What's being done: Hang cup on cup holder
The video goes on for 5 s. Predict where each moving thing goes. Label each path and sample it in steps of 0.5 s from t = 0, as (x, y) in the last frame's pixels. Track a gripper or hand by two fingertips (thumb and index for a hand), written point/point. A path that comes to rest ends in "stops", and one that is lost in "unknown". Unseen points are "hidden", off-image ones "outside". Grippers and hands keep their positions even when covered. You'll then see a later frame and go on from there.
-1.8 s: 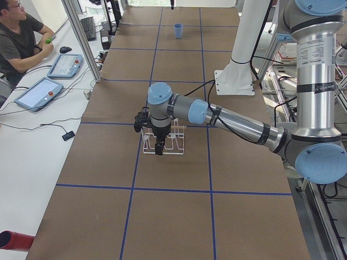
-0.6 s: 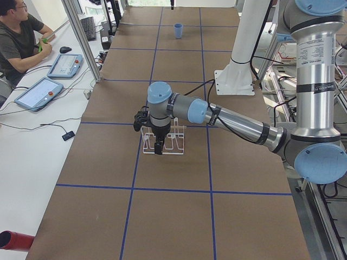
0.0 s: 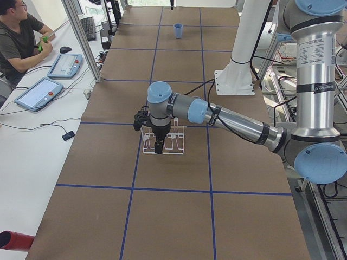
robot's left gripper: (160, 153)/(164, 137) (160, 152)/(164, 136) (160, 152)/(164, 136) (160, 152)/(164, 136) (160, 152)/(164, 136) (161, 148)/(165, 133) stops
robot's right gripper: (172, 10)/(171, 5) (171, 10)/(171, 6) (171, 10)/(171, 6) (172, 11)/(170, 6) (172, 12)/(171, 8) (173, 16)/(172, 12) (176, 22)/(175, 18) (178, 24)/(176, 20) (178, 26)/(176, 21) (178, 28)/(177, 25) (178, 28)/(178, 28)

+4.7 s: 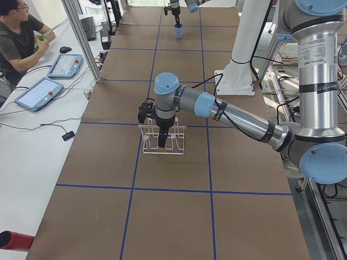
light blue cup: (178, 31) (177, 30) (175, 28) (171, 27) (167, 26) (169, 26) (171, 25) (175, 24) (179, 22) (179, 19) (180, 16)
hand on the left: (37, 38)/(43, 39) (38, 38)/(44, 39) (38, 38)/(44, 39) (39, 39)/(44, 40) (40, 41)/(45, 41) (41, 42)/(46, 42) (42, 43)/(47, 43) stops
robot's left gripper: (162, 146)/(166, 131) (162, 146)/(166, 130) (160, 141)/(163, 125) (153, 126)/(156, 111) (153, 110)/(153, 94) (157, 87)/(154, 71) (167, 65)/(163, 50) (169, 53)/(164, 38) (169, 44)/(163, 29) (174, 36)/(169, 21) (177, 31)/(171, 16)
robot's right gripper: (178, 29)/(178, 27) (177, 27)/(177, 26) (175, 26)/(175, 26) (170, 24)/(170, 24) (167, 25)/(168, 26) (168, 29)/(169, 30) (173, 30)/(173, 30) (178, 27)/(178, 27) (181, 24)/(182, 25) (181, 22)/(182, 22) (182, 21)/(182, 22)

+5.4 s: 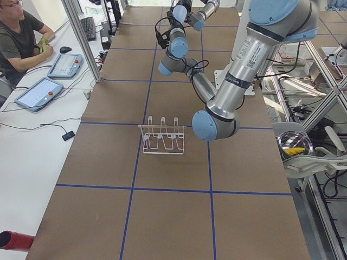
light blue cup: (180, 14) (180, 13) (181, 12) (180, 12) (180, 13) (175, 16) (163, 27) (146, 48) (129, 72) (128, 86) (135, 96)
robot's left gripper: (177, 29)/(171, 14) (179, 28)/(173, 13) (181, 28)/(174, 13) (181, 25)/(175, 15) (181, 25)/(175, 15) (179, 26)/(174, 17) (166, 35)/(161, 24) (149, 57)/(147, 45) (129, 78)/(128, 66) (126, 92)/(128, 81) (133, 101)/(135, 91)
robot's right gripper: (182, 20)/(182, 21) (182, 19)/(182, 20) (182, 19)/(182, 20) (179, 16)/(183, 22) (178, 8)/(186, 21) (176, 5)/(183, 18) (167, 8)/(171, 21) (160, 15)/(161, 22) (159, 19)/(159, 21) (159, 20)/(158, 18) (160, 17)/(158, 14)

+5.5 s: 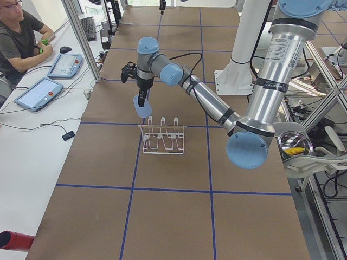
light blue cup: (143, 106) (146, 109) (148, 111) (149, 114) (150, 117) (151, 120) (152, 123) (152, 123) (152, 123) hidden hidden
robot's left gripper: (142, 106)/(144, 97) (146, 109)/(149, 101) (147, 111)/(149, 102) (148, 113)/(150, 105) (149, 116)/(151, 108) (149, 118)/(151, 109) (148, 117)/(152, 104) (142, 126)/(148, 114) (140, 147)/(148, 134) (142, 151)/(150, 137) (153, 155)/(159, 140)
robot's right gripper: (161, 14)/(160, 10) (161, 14)/(160, 10) (162, 14)/(160, 10) (162, 14)/(160, 10) (162, 14)/(160, 10) (162, 14)/(160, 10) (161, 14)/(160, 10) (161, 13)/(161, 9) (165, 10)/(164, 5) (168, 6)/(167, 1) (169, 5)/outside

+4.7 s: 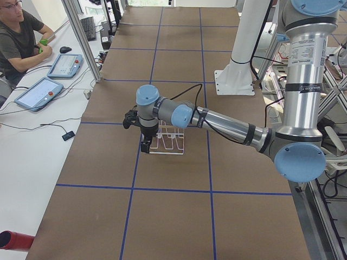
robot's left gripper: (147, 152)/(154, 137) (154, 156)/(159, 140) (152, 155)/(157, 139) (151, 155)/(155, 139) (152, 158)/(156, 142) (153, 156)/(154, 139) (155, 154)/(157, 137) (157, 154)/(158, 137) (156, 154)/(157, 137) (155, 153)/(157, 137) (155, 160)/(156, 143)

